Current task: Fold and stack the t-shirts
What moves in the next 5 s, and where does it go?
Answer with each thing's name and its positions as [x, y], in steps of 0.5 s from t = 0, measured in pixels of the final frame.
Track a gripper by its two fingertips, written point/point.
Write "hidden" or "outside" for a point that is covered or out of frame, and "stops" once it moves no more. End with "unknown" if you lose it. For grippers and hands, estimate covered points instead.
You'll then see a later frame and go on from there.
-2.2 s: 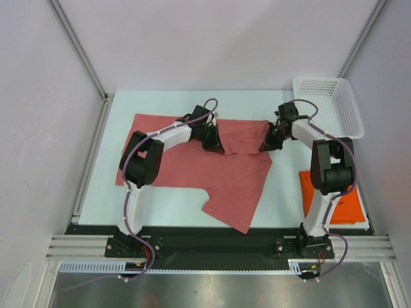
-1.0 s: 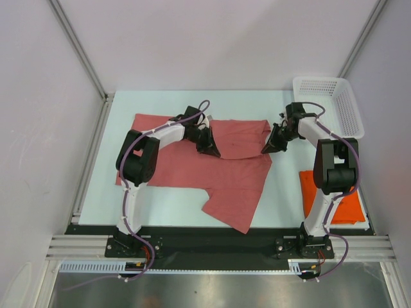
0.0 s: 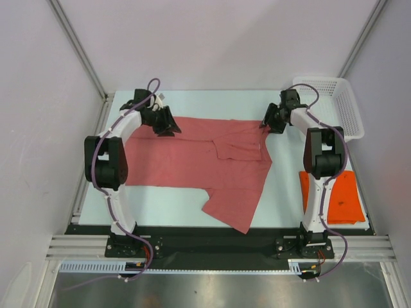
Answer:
robot's left gripper: [175, 135]/[181, 132] [161, 137]/[166, 133] [157, 139]/[162, 135] [186, 150]/[193, 145] [215, 154]/[220, 151] [220, 156]/[225, 152] [223, 154]/[223, 154] [224, 153]/[224, 153] [224, 151]/[224, 151] [218, 150]/[218, 150] [217, 152]/[218, 151]
robot's right gripper: [260, 127]/[269, 131] [261, 119]/[266, 121] [262, 121]/[267, 123] [261, 118]/[270, 122] [262, 135]/[272, 139] [258, 148]/[264, 151] [261, 153]/[266, 155] [261, 155]/[263, 156] [261, 156]/[261, 156] [258, 160]/[258, 160] [258, 160]/[258, 160]

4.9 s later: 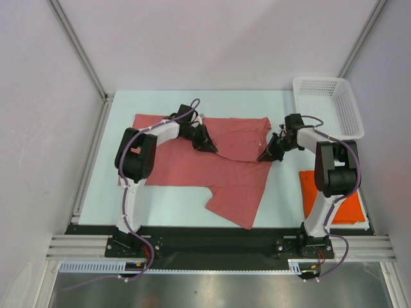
robot's left gripper: [217, 151]/[217, 151] [209, 156]/[214, 153] [169, 133]/[176, 129] [154, 128]/[160, 123] [153, 129]/[158, 124] [151, 129]/[156, 123] [128, 135]/[138, 128] [120, 189]/[129, 179] [118, 184]/[123, 176] [118, 188]/[122, 182] [120, 184]/[120, 184]
robot's right gripper: [258, 160]/[258, 160] [260, 165]/[262, 167] [260, 124]/[269, 129] [264, 121]/[269, 123] [265, 120]/[266, 121] [269, 119]/[270, 120] [259, 112]/[277, 116] [237, 170]/[253, 172] [245, 178]/[260, 181] [247, 181]/[260, 186] [249, 183]/[263, 190]

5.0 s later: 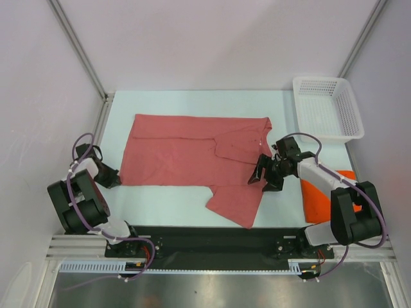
salmon red t-shirt: [204, 159] [204, 159] [204, 159] [204, 159] [204, 159] [204, 159] [204, 159] [204, 158] [204, 150] [202, 144] [200, 140]
robot's left gripper: [120, 184]/[120, 184] [119, 183]/[119, 183] [119, 184]/[119, 184] [119, 184]/[119, 184] [120, 184]/[120, 184] [120, 184]/[120, 184] [119, 184]/[119, 184] [120, 183]/[120, 183] [118, 161]/[118, 161] [122, 141]/[122, 141] [122, 138]/[122, 138]
robot's right gripper: [249, 182]/[262, 189] [254, 191]/[261, 195] [254, 198]/[262, 203] [256, 204]/[260, 206] [253, 203]/[258, 206] [258, 206]/[258, 206] [258, 205]/[258, 205] [263, 195]/[263, 195] [264, 165]/[264, 165] [262, 143]/[262, 143] [258, 135]/[258, 135]

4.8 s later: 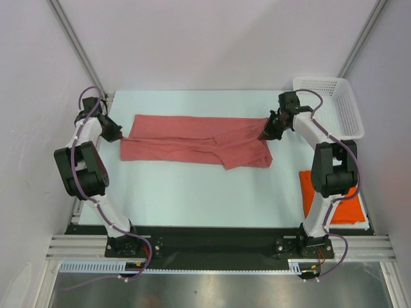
robot's left gripper: [121, 137]/[121, 137] [125, 139]/[125, 139] [127, 136]/[127, 136] [128, 138]/[128, 138] [123, 139]/[128, 134] [145, 143]/[150, 139] [148, 149]/[152, 146] [148, 153]/[152, 150] [146, 154]/[150, 151] [145, 146]/[150, 142] [149, 148]/[153, 145]
robot's right gripper: [260, 138]/[260, 138] [257, 126]/[257, 126] [255, 124]/[255, 124] [255, 122]/[255, 122] [254, 117]/[257, 118] [260, 141]/[272, 145] [260, 145]/[271, 149] [267, 153]/[267, 153] [272, 157]/[272, 157] [250, 135]/[261, 136] [217, 156]/[217, 156]

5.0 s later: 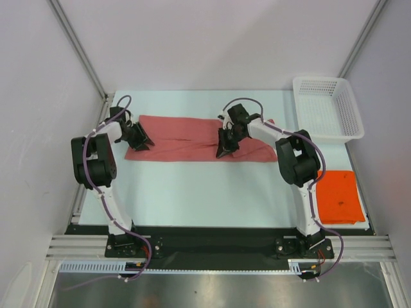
robot's left gripper: [149, 148]/[153, 145] [145, 152]/[150, 148] [144, 154]/[148, 150] [140, 153]/[144, 149] [142, 155]/[146, 151] [142, 156]/[146, 152] [139, 147]/[146, 142] [149, 159]/[161, 152] [150, 149]/[166, 142] [159, 137]/[175, 131] [159, 137]/[174, 132]
robot's right gripper: [218, 157]/[218, 157] [222, 164]/[222, 164] [236, 160]/[236, 160] [233, 151]/[233, 151] [216, 144]/[216, 144] [212, 141]/[212, 141] [232, 133]/[251, 141] [241, 138]/[256, 150] [244, 135]/[257, 148] [244, 122]/[259, 132] [253, 121]/[257, 124]

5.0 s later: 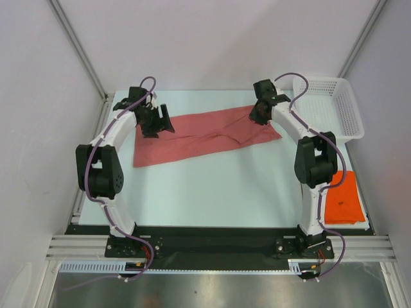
salmon red t-shirt: [204, 135] [204, 135] [204, 135] [204, 135] [204, 135] [204, 138] [207, 149] [214, 160] [218, 164] stops
robot's left gripper: [159, 136]/[174, 131] [160, 127]/[162, 126] [146, 125]/[146, 125] [141, 132]/[141, 132] [142, 135]/[142, 135] [143, 135]/[143, 135] [146, 146]/[146, 146] [166, 166]/[166, 166] [166, 160]/[176, 158] [167, 167]/[176, 165] [167, 171]/[177, 169]
robot's right gripper: [254, 120]/[256, 122] [234, 113]/[234, 113] [178, 130]/[178, 130] [162, 146]/[162, 146] [167, 149]/[167, 149] [170, 161]/[170, 161] [184, 179]/[184, 179] [209, 195]/[209, 195] [222, 183]/[226, 183] [250, 128]/[250, 128] [245, 122]/[245, 122]

